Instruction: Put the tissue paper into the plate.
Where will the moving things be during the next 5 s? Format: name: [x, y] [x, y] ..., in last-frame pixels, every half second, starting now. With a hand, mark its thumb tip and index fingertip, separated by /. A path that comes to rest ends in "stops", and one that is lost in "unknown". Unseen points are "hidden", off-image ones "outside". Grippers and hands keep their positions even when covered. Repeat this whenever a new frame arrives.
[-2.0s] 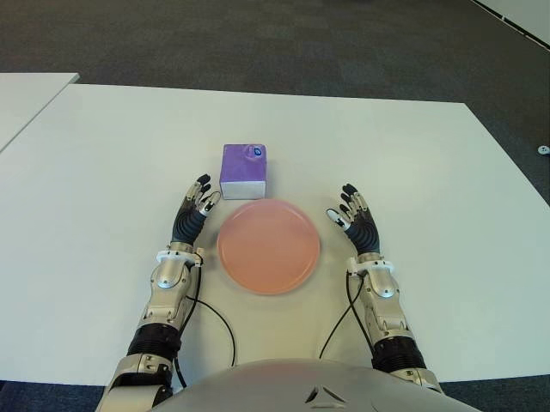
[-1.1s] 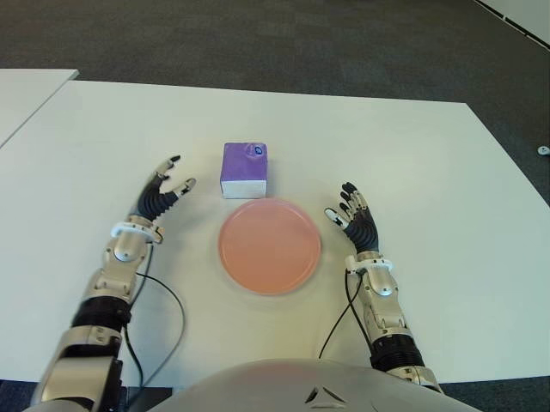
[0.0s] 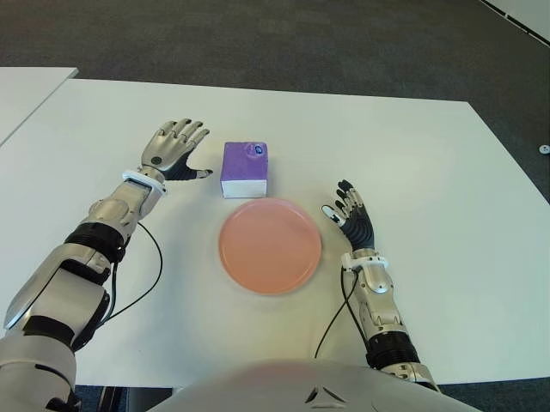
left robot hand: [211, 172]/[208, 131] [227, 188]/[231, 149] [230, 192]/[236, 151] [229, 192]/[238, 150] [228, 192]/[239, 150] [225, 185]/[236, 141] [226, 180]/[237, 139] [226, 180]/[237, 139] [225, 182]/[237, 142] [218, 188]/[241, 153] [216, 180]/[242, 147]

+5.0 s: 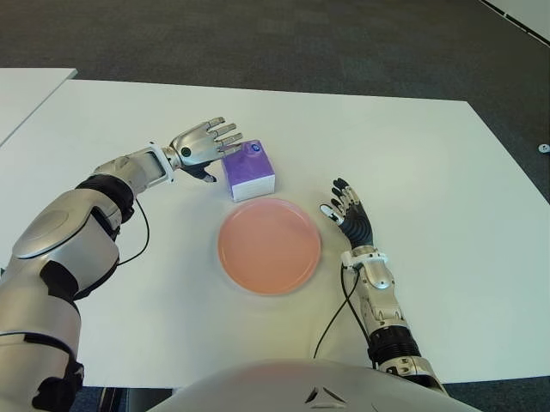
purple tissue pack: [247, 171] [249, 173] [249, 173] [250, 173] [239, 165] [228, 157] [217, 148] stops
left robot hand: [216, 180]/[242, 147] [232, 185]/[265, 153] [233, 189]/[267, 154] [234, 195]/[267, 161] [223, 193]/[253, 158] [213, 191]/[239, 156] [203, 189]/[224, 154] [205, 189]/[223, 152] [205, 189]/[223, 151] [205, 189]/[221, 150] [213, 164]/[215, 117]

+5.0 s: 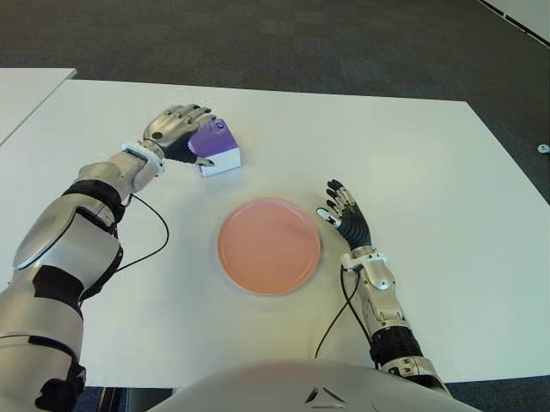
purple tissue pack: [214, 148] [214, 148] [214, 148] [214, 148] [214, 148] [214, 148] [212, 149] [211, 150] [207, 152] [195, 155] [182, 160]
left robot hand: [213, 164]/[215, 117] [204, 146]/[197, 98] [204, 149]/[195, 103] [203, 157]/[195, 114] [206, 161]/[198, 120] [219, 171]/[211, 133] [219, 177]/[212, 138] [219, 184]/[213, 144] [216, 188]/[211, 148] [201, 190]/[198, 152] [187, 197]/[185, 158]

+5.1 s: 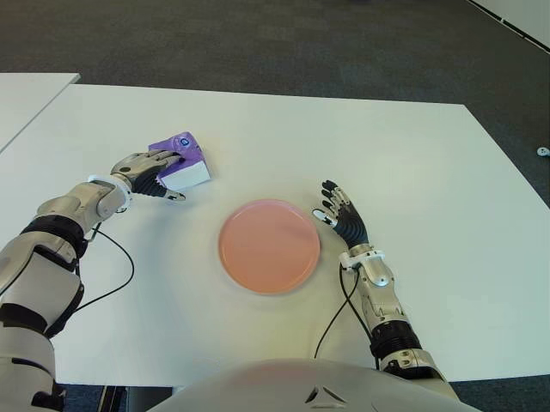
purple tissue pack: [180, 161] [184, 175] [189, 189] stops
left robot hand: [185, 198]/[183, 159] [185, 213]/[188, 172] [185, 227]/[193, 185] [184, 231]/[195, 188] [183, 231]/[194, 187] [184, 212]/[193, 161] [190, 193]/[194, 135] [196, 185]/[194, 119] [199, 195]/[197, 138] [200, 206]/[199, 160] [197, 202]/[194, 158]

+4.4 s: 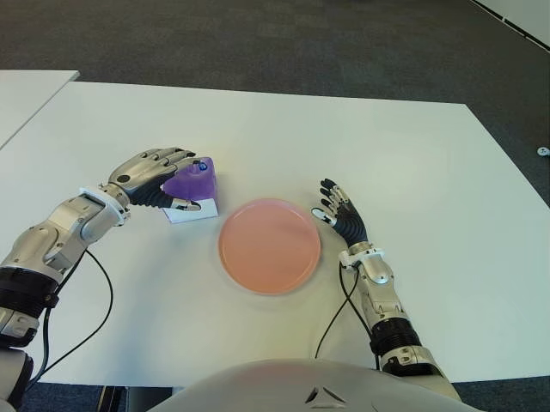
left robot hand: [200, 207]/[200, 161] [198, 203]/[195, 159] [195, 199]/[191, 157] [192, 196]/[186, 155] [195, 191]/[189, 146] [198, 193]/[193, 147] [201, 198]/[198, 153] [204, 201]/[201, 158] [206, 202]/[203, 160] [206, 196]/[201, 154] [204, 195]/[198, 152]

